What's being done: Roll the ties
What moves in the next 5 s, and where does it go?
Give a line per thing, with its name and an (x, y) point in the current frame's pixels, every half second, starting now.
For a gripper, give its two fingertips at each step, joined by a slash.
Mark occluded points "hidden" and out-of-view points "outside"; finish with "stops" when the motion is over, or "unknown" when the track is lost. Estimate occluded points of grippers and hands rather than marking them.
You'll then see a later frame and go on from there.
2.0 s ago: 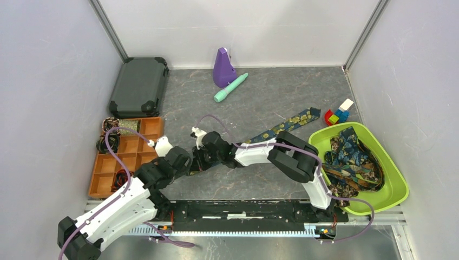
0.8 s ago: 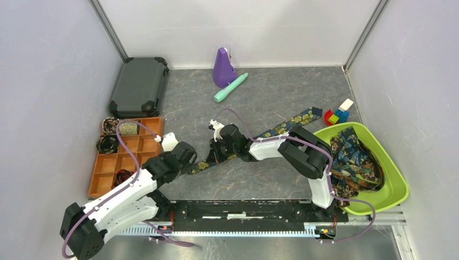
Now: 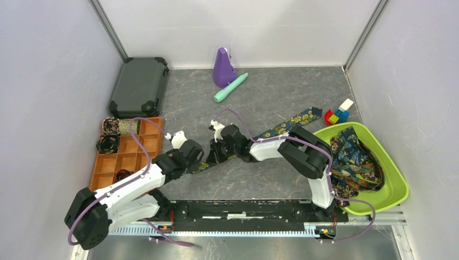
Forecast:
robot's left gripper: (197, 163)/(197, 163) (194, 166)/(201, 163) (192, 165)/(197, 163) (192, 166)/(192, 166) (192, 166)/(192, 166) (192, 167)/(192, 167) (184, 169)/(192, 164) (183, 174)/(189, 169) (185, 176)/(190, 171) (187, 175)/(192, 169) (191, 171)/(193, 170)
robot's right gripper: (207, 161)/(207, 161) (207, 161)/(207, 161) (204, 164)/(205, 163) (199, 163)/(203, 161) (195, 163)/(196, 162) (197, 165)/(198, 165) stops

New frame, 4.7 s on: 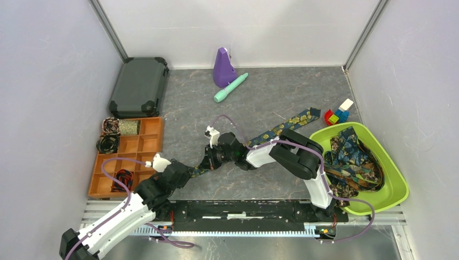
robot's right gripper: (200, 167)/(200, 167) (200, 167)/(200, 167) (200, 163)/(202, 162) (194, 168)/(194, 168) (192, 169)/(192, 169) (191, 169)/(191, 169) (189, 171)/(189, 171) (192, 170)/(192, 170) (189, 172)/(189, 172) (209, 161)/(209, 161) (225, 161)/(225, 161)

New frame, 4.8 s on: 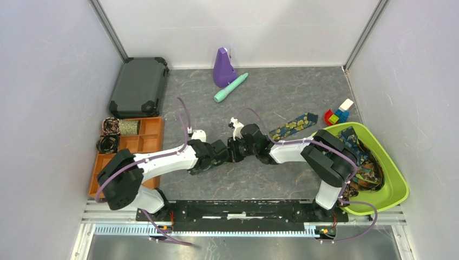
robot's left gripper: (192, 166)/(192, 166) (195, 165)/(195, 165) (196, 166)/(199, 166) (199, 165)/(204, 164) (202, 163)/(208, 163) (204, 163)/(212, 162) (208, 163)/(211, 162) (209, 164)/(209, 164) (204, 164)/(204, 164) (202, 164)/(202, 164) (196, 163)/(199, 161)
robot's right gripper: (222, 160)/(222, 160) (227, 161)/(227, 161) (230, 164)/(230, 164) (230, 163)/(230, 163) (229, 162)/(229, 162) (228, 161)/(228, 161) (224, 157)/(224, 157) (217, 158)/(219, 157) (208, 161)/(211, 159) (206, 162)/(207, 161) (202, 158)/(203, 157)

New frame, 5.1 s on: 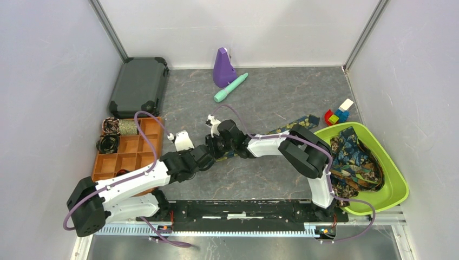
robot's left gripper: (194, 163)/(198, 161) (192, 162)/(196, 161) (181, 161)/(190, 157) (183, 165)/(192, 160) (184, 165)/(193, 159) (189, 164)/(195, 159) stops
robot's right gripper: (201, 158)/(202, 157) (201, 158)/(202, 157) (200, 158)/(201, 157) (201, 157)/(202, 156) (201, 156)/(202, 156) (201, 157)/(202, 156) (201, 157)/(202, 156) (201, 156)/(202, 156) (201, 156)/(202, 156) (201, 156)/(206, 153) (213, 148)/(218, 146)

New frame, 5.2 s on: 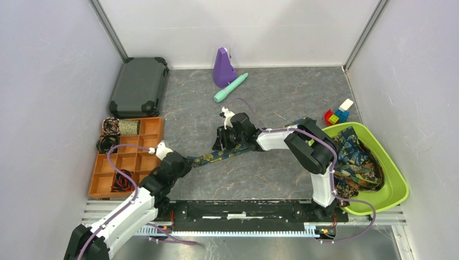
blue tie with yellow flowers: (257, 144) (257, 145) (256, 145) (253, 146) (250, 147) (249, 147) (252, 146) (257, 145) (263, 143) (266, 143) (268, 142)
robot's left gripper: (190, 162)/(191, 161) (191, 162)/(192, 162) (189, 164)/(190, 163) (186, 164)/(186, 163) (183, 164)/(184, 163) (182, 162)/(183, 162) (183, 162)/(184, 162) (186, 160)/(187, 160) (191, 159)/(192, 159) (198, 160)/(199, 160) (201, 160)/(203, 160)
robot's right gripper: (214, 148)/(218, 146) (221, 150)/(226, 149) (204, 155)/(207, 153) (197, 163)/(198, 163) (193, 161)/(193, 161) (191, 162)/(191, 161) (192, 164)/(192, 163) (219, 150)/(219, 150) (236, 150)/(236, 150) (243, 147)/(244, 147) (244, 147)/(245, 147)

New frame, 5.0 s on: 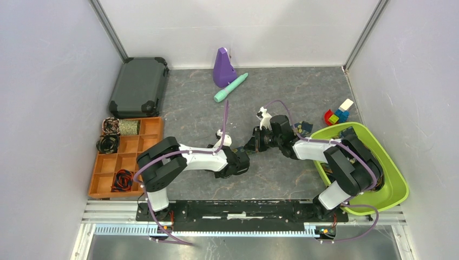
blue tie with yellow flowers: (268, 142) (268, 142) (269, 143) (267, 143) (262, 145) stops
robot's left gripper: (201, 160)/(203, 160) (203, 160)/(210, 162) (204, 159)/(213, 161) (204, 158)/(213, 159) (190, 161)/(200, 161) (182, 163)/(191, 162) (182, 165)/(192, 163) (186, 166)/(197, 164) (194, 163)/(202, 161) stops
robot's right gripper: (244, 147)/(245, 147) (244, 147)/(245, 147) (240, 142)/(240, 141) (224, 138)/(225, 138) (200, 148)/(202, 147) (198, 156)/(199, 156) (201, 159)/(202, 158) (205, 161)/(206, 161) stops

